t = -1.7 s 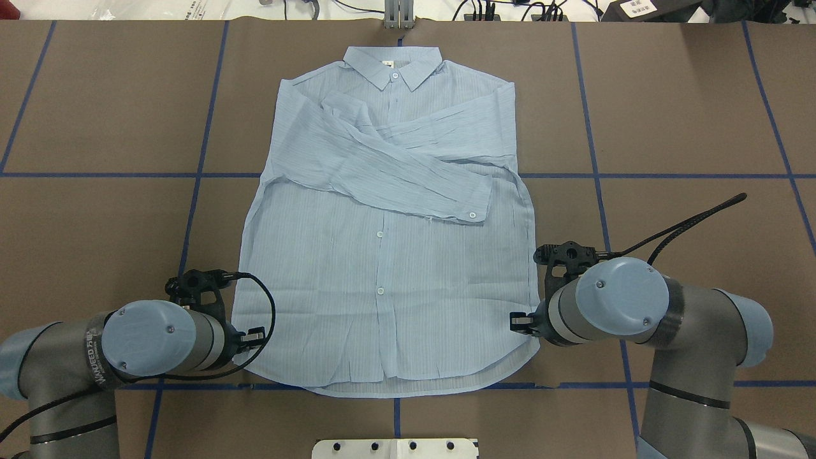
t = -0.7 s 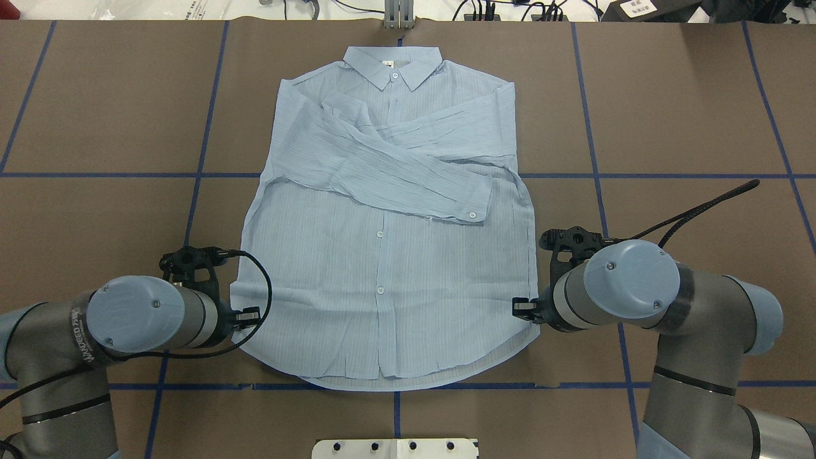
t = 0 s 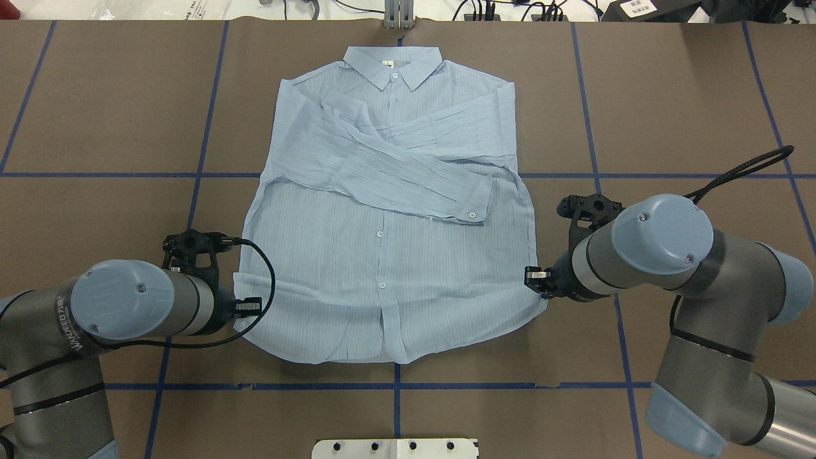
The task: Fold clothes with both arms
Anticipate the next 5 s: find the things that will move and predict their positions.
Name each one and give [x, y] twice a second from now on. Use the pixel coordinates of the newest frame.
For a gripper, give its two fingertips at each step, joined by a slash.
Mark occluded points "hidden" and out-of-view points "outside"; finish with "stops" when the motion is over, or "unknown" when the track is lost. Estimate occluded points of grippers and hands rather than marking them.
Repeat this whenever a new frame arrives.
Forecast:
light blue shirt: [390, 221] [390, 212] [391, 203] [393, 189] [394, 170] [393, 153] [390, 142] [389, 136] stops
robot's left gripper: [241, 311]/[242, 311] [245, 310]/[246, 310] [243, 304]/[244, 304] [237, 268]/[237, 268] [252, 196]/[253, 196] [248, 128]/[248, 128] [255, 90]/[255, 90] [253, 72]/[253, 72] [256, 71]/[256, 71] [251, 76]/[252, 76] [247, 80]/[252, 78]
robot's right gripper: [545, 293]/[545, 293] [554, 275]/[554, 275] [566, 257]/[566, 257] [567, 234]/[567, 234] [555, 189]/[555, 189] [550, 138]/[550, 138] [537, 99]/[537, 99] [535, 82]/[535, 82] [524, 71]/[524, 71] [523, 73]/[523, 73] [513, 74]/[516, 75]

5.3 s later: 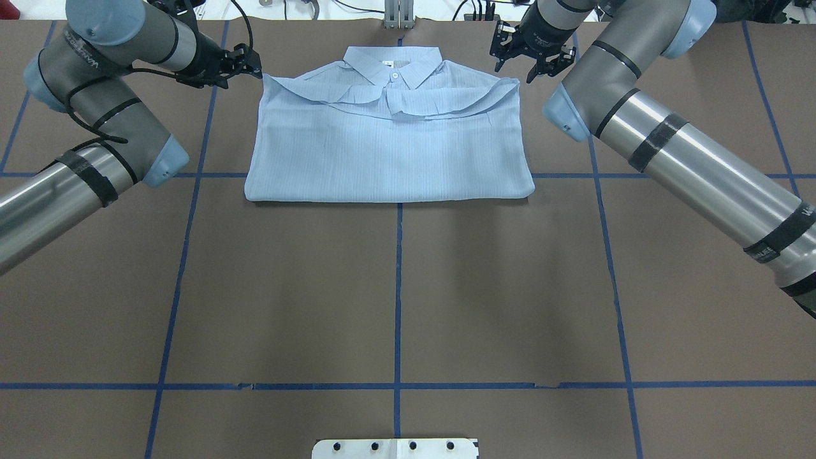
light blue shirt: [390, 135] [390, 135] [390, 135] [390, 135] [390, 135] [389, 135] [403, 143] [446, 172] [486, 222] [496, 245] [501, 264]
robot's right gripper: [499, 70]/[527, 79] [501, 112]/[542, 125] [509, 165]/[550, 175] [509, 179]/[537, 185] [511, 184]/[531, 188] [519, 185]/[522, 186] [544, 196]/[545, 196] [592, 243]/[592, 243] [605, 334]/[605, 334] [594, 429]/[594, 429] [585, 429]/[607, 423]

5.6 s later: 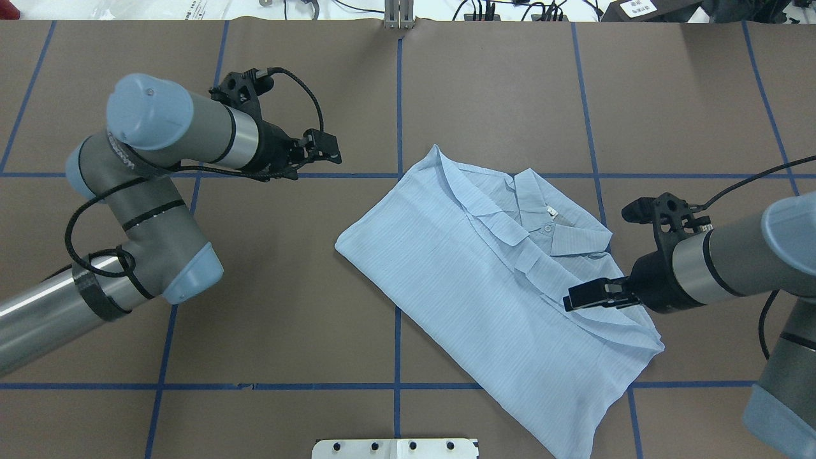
light blue shirt: [507, 287] [507, 287] [507, 287] [507, 287] [507, 287] [507, 285] [470, 265] [430, 234] [420, 219] stops
robot's left gripper: [298, 172]/[338, 158] [326, 224]/[368, 208] [333, 248]/[372, 235] [334, 249]/[368, 238] [338, 249]/[364, 240] [352, 242]/[352, 242] [320, 182]/[320, 182] [330, 104]/[331, 104] [337, 84]/[338, 84] [332, 74]/[353, 70] [290, 97]/[332, 89]
robot's right gripper: [565, 307]/[612, 304] [563, 267]/[609, 266] [557, 259]/[603, 259] [556, 256]/[602, 256] [557, 254]/[603, 254] [558, 252]/[604, 252] [560, 247]/[606, 248] [562, 242]/[608, 244] [564, 241]/[611, 243] [561, 234]/[608, 236] [542, 248]/[590, 247]

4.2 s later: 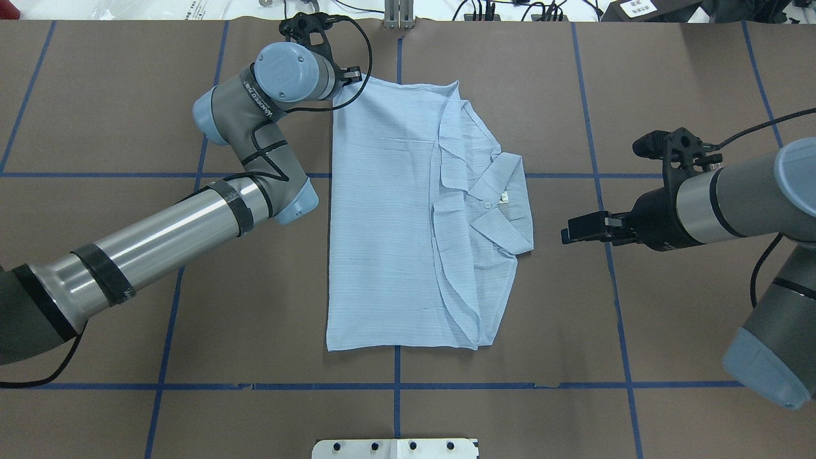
robot's left gripper: [339, 82]/[340, 82] [319, 73]/[354, 66] [265, 113]/[308, 105] [229, 137]/[277, 130] [232, 143]/[280, 136] [234, 142]/[283, 135] [237, 143]/[285, 136] [244, 148]/[291, 141] [253, 153]/[301, 147] [255, 155]/[303, 149] [291, 222]/[338, 213]
robot's right gripper: [563, 237]/[610, 239] [557, 238]/[604, 239] [523, 255]/[572, 253] [449, 299]/[499, 286] [443, 314]/[489, 296] [444, 322]/[489, 304] [452, 322]/[496, 304] [478, 311]/[522, 293] [559, 312]/[606, 293] [530, 275]/[579, 257] [512, 244]/[565, 232]

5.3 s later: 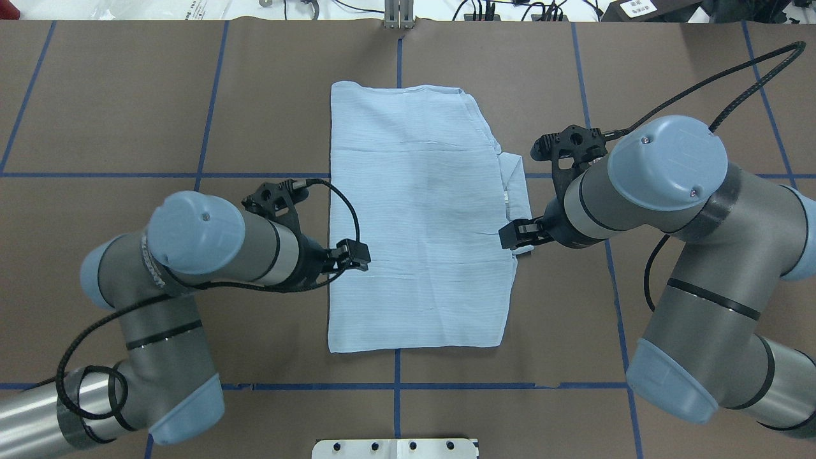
robot's left gripper: [316, 278]/[363, 263] [335, 341]/[380, 323] [331, 349]/[375, 332] [325, 350]/[367, 333] [336, 346]/[359, 337] [340, 341]/[355, 335] [349, 329]/[349, 329] [351, 323]/[351, 323] stops
robot's right gripper: [512, 243]/[566, 235] [512, 245]/[566, 238] [511, 245]/[566, 238] [511, 245]/[566, 238] [511, 244]/[565, 237] [510, 244]/[565, 237] [509, 244]/[564, 237] [488, 278]/[543, 282] [464, 309]/[514, 328] [451, 310]/[493, 337] [454, 312]/[495, 340]

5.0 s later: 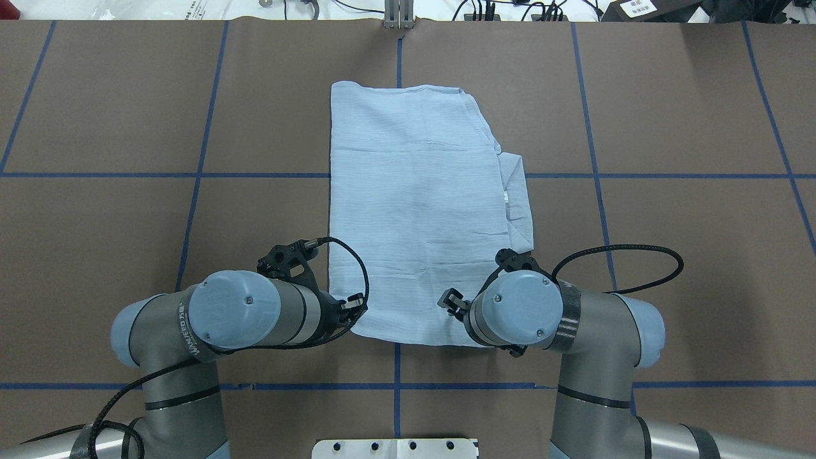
robot's right gripper: [454, 312]/[496, 340] [459, 332]/[502, 359] [456, 337]/[499, 364] [456, 330]/[499, 357] [457, 330]/[499, 357] [458, 332]/[500, 359] [458, 333]/[499, 359] [466, 338]/[491, 354] [474, 340]/[481, 344] [475, 337]/[476, 338] [469, 333]/[470, 334]

